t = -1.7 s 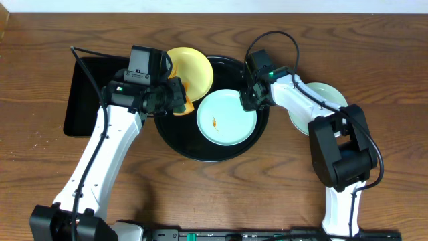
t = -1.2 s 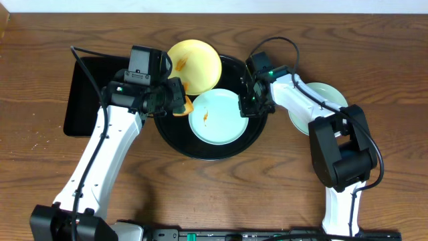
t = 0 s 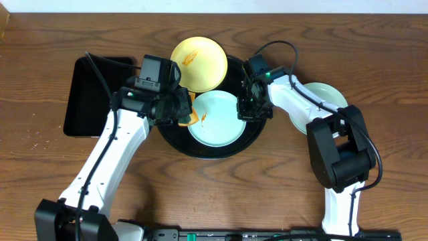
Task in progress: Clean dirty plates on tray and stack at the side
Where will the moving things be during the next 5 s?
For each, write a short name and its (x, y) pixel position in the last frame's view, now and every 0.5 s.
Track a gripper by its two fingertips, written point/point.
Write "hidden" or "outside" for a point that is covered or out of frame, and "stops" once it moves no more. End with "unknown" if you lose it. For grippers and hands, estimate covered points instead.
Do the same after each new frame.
light blue plate: (217, 118) (217, 118) (217, 118) (217, 119) (217, 120) (216, 120) (216, 121) (214, 121) (213, 121) (213, 123) (208, 125)
orange and green sponge: (189, 113) (199, 118) (200, 117) (203, 117) (206, 117) (212, 120) (221, 127) (207, 130) (204, 134) (207, 139) (211, 133)
robot's left gripper: (186, 105)/(188, 105) (202, 115)/(203, 115) (199, 110)/(201, 110) (207, 119)/(209, 119) (217, 114)/(219, 114) (197, 119)/(198, 119) (225, 119)/(226, 118) (197, 118)/(199, 118) (200, 132)/(201, 131) (205, 134)/(206, 134) (216, 129)/(218, 128)
robot's right gripper: (243, 119)/(243, 119) (243, 119)/(243, 119) (243, 119)/(243, 119) (243, 119)/(243, 119) (243, 119)/(243, 119) (243, 119)/(243, 119) (243, 119)/(243, 119) (240, 120)/(240, 120) (236, 121)/(242, 121) (238, 121)/(238, 121) (234, 124)/(234, 124)

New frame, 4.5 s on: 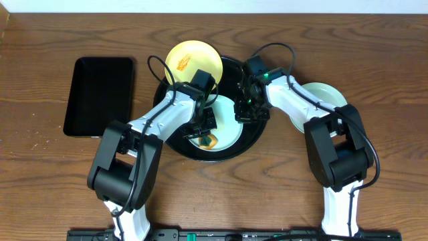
light blue plate: (213, 123) (208, 125) (205, 129) (224, 112) (240, 99) (244, 100) (248, 101) (252, 102) (253, 102) (252, 106) (250, 113)
orange and green sponge: (207, 139) (211, 133) (187, 104) (184, 104) stops
robot's left gripper: (205, 134)/(206, 134) (216, 129)/(218, 128) (182, 97)/(183, 96) (177, 97)/(179, 96) stops
robot's right gripper: (238, 121)/(238, 121) (234, 124)/(234, 124) (233, 124)/(233, 124) (253, 102)/(253, 102) (274, 94)/(274, 94) (281, 88)/(281, 88) (274, 90)/(274, 90) (271, 89)/(271, 89) (275, 85)/(275, 85) (276, 84)/(276, 84) (264, 94)/(264, 94)

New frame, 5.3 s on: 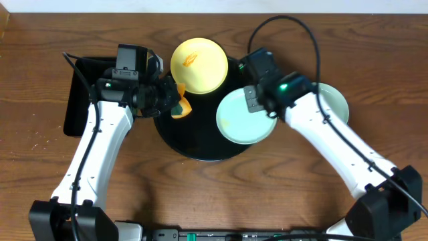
light blue plate: (247, 116) (245, 114) (245, 114) (240, 118) (238, 121) (244, 112) (255, 90) (256, 89) (255, 91) (256, 92) (255, 106)
robot's right gripper: (262, 94)/(262, 94) (266, 96)/(282, 96) (261, 117)/(279, 118) (263, 119)/(270, 119) (266, 119)/(266, 119) (271, 110)/(271, 110) (286, 85)/(286, 85) (280, 79)/(280, 79) (279, 79)/(279, 79) (284, 79)/(284, 79) (313, 85)/(313, 85)

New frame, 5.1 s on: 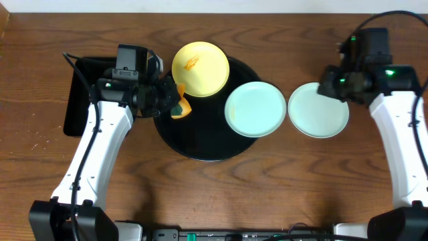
light blue plate: (255, 109) (248, 108) (248, 108) (248, 108) (248, 108) (248, 108) (248, 108) (248, 108) (245, 111) (247, 112) (285, 105)
robot's right gripper: (324, 85)/(324, 85) (316, 96)/(328, 101) (304, 93)/(315, 96) (292, 91)/(296, 92) (289, 89)/(295, 91) (285, 88)/(301, 91) (271, 95)/(293, 97) (265, 110)/(283, 113) (271, 111)/(271, 111) (274, 112)/(274, 112) (305, 104)/(305, 104)

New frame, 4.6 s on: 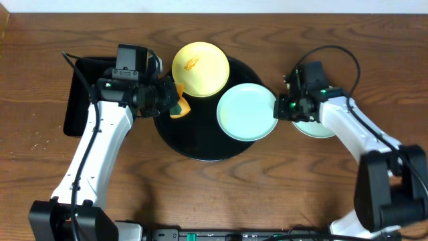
light blue plate: (247, 112) (294, 104) (318, 106) (316, 110) (322, 114) (323, 116) stops
yellow plate: (201, 70) (201, 70) (201, 70) (201, 70) (201, 70) (201, 70) (201, 70) (199, 74) (195, 86) (204, 111) (208, 118)
orange and green sponge: (180, 104) (180, 104) (180, 104) (180, 104) (180, 104) (178, 102) (175, 100) (168, 106) (166, 106) (166, 106) (177, 112)
pale green plate: (318, 110) (318, 110) (318, 110) (316, 111) (324, 118) stops
robot's left gripper: (175, 97)/(176, 96) (175, 97)/(176, 96) (175, 97)/(176, 96) (175, 97)/(176, 96) (175, 97)/(176, 96) (175, 96)/(176, 96) (169, 95)/(171, 94) (162, 99)/(163, 98) (160, 98)/(162, 98) (160, 98)/(162, 98) (168, 100)/(170, 99)
robot's right gripper: (276, 110)/(276, 110) (320, 107)/(320, 107) (347, 117)/(347, 117) (342, 121)/(343, 122) (333, 108)/(353, 121) (314, 88)/(332, 95) (241, 61)/(260, 62) (216, 73)/(230, 75) (221, 86)/(221, 86) (232, 108)/(232, 108) (237, 114)/(237, 114)

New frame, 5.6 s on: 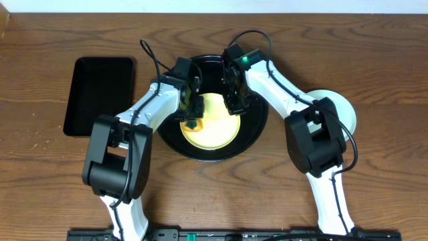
orange and green sponge: (193, 123) (197, 120) (203, 115) (209, 123) (200, 120) (186, 115) (181, 111) stops
robot's left gripper: (193, 116)/(195, 116) (207, 119)/(209, 119) (196, 109)/(197, 109) (208, 122)/(209, 122) (191, 112)/(193, 111) (178, 114)/(179, 114) (175, 97)/(177, 96) stops
robot's right gripper: (237, 113)/(237, 113) (237, 112)/(237, 112) (235, 111)/(235, 111) (235, 111)/(235, 111) (233, 111)/(233, 111) (233, 111)/(233, 111) (220, 111)/(235, 109) (228, 110)/(232, 110) (229, 113)/(229, 113) (250, 94)/(250, 94) (236, 97)/(245, 96)

